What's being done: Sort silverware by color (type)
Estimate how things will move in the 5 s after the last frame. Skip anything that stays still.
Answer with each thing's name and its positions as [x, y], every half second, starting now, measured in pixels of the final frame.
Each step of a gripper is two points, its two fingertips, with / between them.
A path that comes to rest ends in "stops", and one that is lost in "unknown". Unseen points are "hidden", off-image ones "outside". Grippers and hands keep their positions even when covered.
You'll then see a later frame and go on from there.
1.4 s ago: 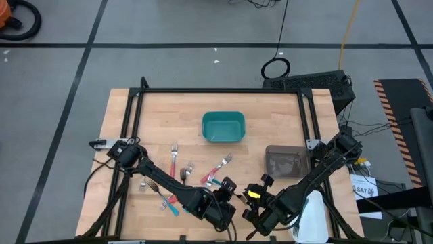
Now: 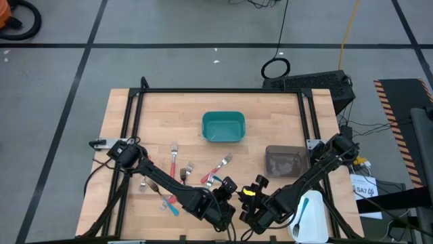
teal-handled fork: [229, 188] [232, 188] [235, 189] [239, 190] [245, 193] [251, 197] [247, 195] [233, 194] [224, 189] [219, 182] [219, 182]
robot's left gripper: [234, 189]/[234, 189] [234, 189]/[234, 189] [237, 184]/[236, 187] [236, 184]/[236, 188] [220, 168]/[220, 171] [211, 153]/[211, 156] [206, 165]/[206, 169] [208, 177]/[207, 182] [207, 182]/[205, 187] [207, 183]/[206, 188] [210, 180]/[210, 185]
robot's right gripper: [238, 197]/[242, 189] [240, 193]/[240, 192] [245, 189]/[245, 189] [253, 190]/[253, 190] [263, 191]/[263, 191] [267, 197]/[267, 197] [261, 195]/[261, 194] [244, 190]/[244, 190] [222, 191]/[222, 191] [218, 179]/[218, 179] [218, 179]/[218, 179]

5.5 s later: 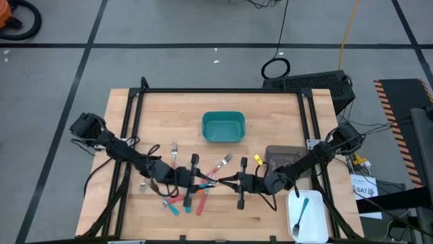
teal-handled fork: [219, 182] [220, 184] [222, 187] [222, 187] [222, 187] [222, 187] [223, 184] [225, 181] [226, 178] [242, 192] [245, 192]
robot's left gripper: [217, 182]/[216, 186] [224, 184]/[224, 189] [223, 184]/[223, 189] [223, 187]/[222, 192] [222, 188]/[222, 192] [222, 189]/[222, 190] [224, 184]/[224, 184] [225, 180]/[225, 180] [230, 179]/[230, 179] [248, 195]/[248, 195] [248, 195]/[248, 195]
robot's right gripper: [218, 179]/[218, 179] [220, 183]/[220, 183] [223, 184]/[223, 184] [223, 184]/[223, 184] [223, 184]/[223, 184] [223, 184]/[223, 184] [224, 181]/[226, 173] [229, 181]/[233, 171] [234, 191]/[236, 180] [234, 188]/[236, 178] [241, 192]/[242, 184]

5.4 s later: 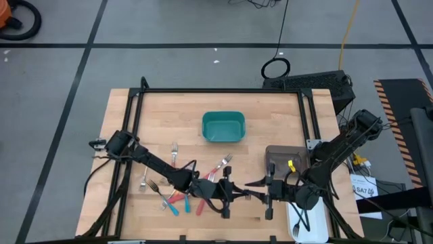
teal-handled fork: [246, 192] [246, 192] [250, 192] [270, 197] [287, 201] [294, 204] [300, 206] [304, 209] [305, 211] stops
robot's left gripper: [249, 194]/[249, 194] [248, 193]/[248, 195] [245, 189]/[245, 200] [242, 195]/[241, 206] [236, 176]/[237, 183] [225, 183]/[224, 190] [226, 189]/[224, 196] [227, 190]/[226, 196] [230, 188]/[229, 194] stops
robot's right gripper: [244, 189]/[244, 185] [244, 187]/[244, 187] [248, 188]/[248, 188] [269, 189]/[269, 189] [282, 191]/[282, 191] [290, 189]/[290, 189] [292, 193]/[292, 192] [293, 196]/[293, 195] stops

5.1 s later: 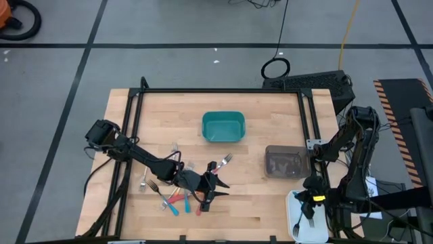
teal-handled fork: [306, 213] [305, 213] [304, 213] [302, 213] [298, 214] [294, 216] stops
robot's left gripper: [230, 188]/[229, 194] [230, 188]/[229, 194] [230, 188]/[229, 194] [230, 188]/[229, 194] [230, 188]/[229, 194] [230, 188]/[229, 194] [230, 188]/[229, 194] [230, 188]/[229, 194] [230, 188]/[229, 194] [228, 188]/[227, 194] [216, 186]/[215, 192]
robot's right gripper: [296, 196]/[296, 196] [295, 195]/[296, 195] [294, 196]/[294, 195] [294, 197]/[294, 196] [297, 200]/[297, 199] [296, 204]/[297, 202] [286, 214]/[287, 212] [268, 208]/[268, 205] [247, 182]/[246, 179] [233, 175]/[232, 172] [227, 176]/[227, 174]

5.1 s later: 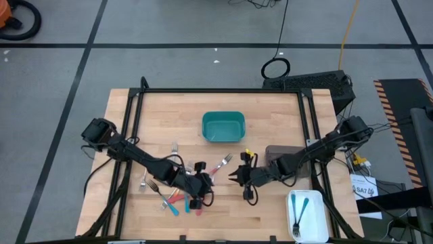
robot's left gripper: [213, 186]/[213, 192] [210, 172]/[210, 178] [214, 167]/[215, 172] [218, 167]/[220, 172] [217, 165]/[219, 171] [215, 160]/[218, 169] [215, 161]/[218, 170] [216, 167]/[217, 169] [217, 166]/[218, 168] [222, 167]/[223, 168] [221, 167]/[222, 168]
robot's right gripper: [228, 178]/[228, 175] [230, 177]/[230, 175] [236, 176]/[236, 174] [237, 176]/[237, 173] [237, 176]/[237, 174] [237, 176]/[237, 174] [237, 176]/[237, 174] [237, 178]/[237, 176] [238, 188]/[238, 185] [241, 197]/[241, 194] [243, 199]/[242, 196]

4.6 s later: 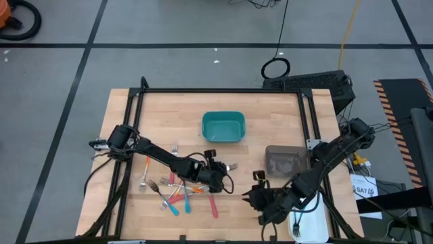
robot's left gripper: [224, 168]/[224, 169] [219, 165]/[220, 166] [218, 163]/[219, 171] [217, 166]/[217, 173] [219, 169]/[219, 170] [220, 168]/[220, 168] [212, 169]/[212, 169] [221, 176]/[221, 176] [223, 164]/[222, 170] [223, 161]/[222, 169] [224, 165]/[223, 169]

